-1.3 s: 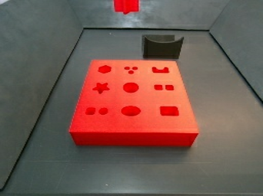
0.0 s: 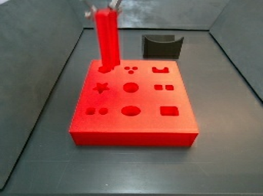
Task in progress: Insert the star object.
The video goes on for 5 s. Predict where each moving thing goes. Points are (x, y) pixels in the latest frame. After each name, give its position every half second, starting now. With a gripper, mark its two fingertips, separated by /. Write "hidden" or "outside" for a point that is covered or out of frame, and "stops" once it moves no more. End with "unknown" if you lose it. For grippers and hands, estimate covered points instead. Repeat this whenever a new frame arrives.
red star peg: (108, 39) (102, 47) (101, 57) (100, 64) (99, 66) (98, 66) (99, 67) stops
gripper: (114, 30)/(95, 34) (107, 37)/(88, 42) (108, 47)/(90, 51) (107, 53)/(89, 57) (106, 56)/(88, 59) (106, 57)/(87, 59) (108, 58)/(90, 59) (106, 58)/(88, 60) stops

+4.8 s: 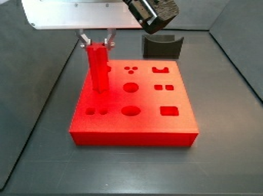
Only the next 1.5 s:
red star peg: (99, 68) (99, 72) (103, 79) (106, 84)
gripper: (108, 59)/(90, 60) (107, 62)/(89, 62) (114, 70)/(97, 70) (114, 78)/(98, 77)

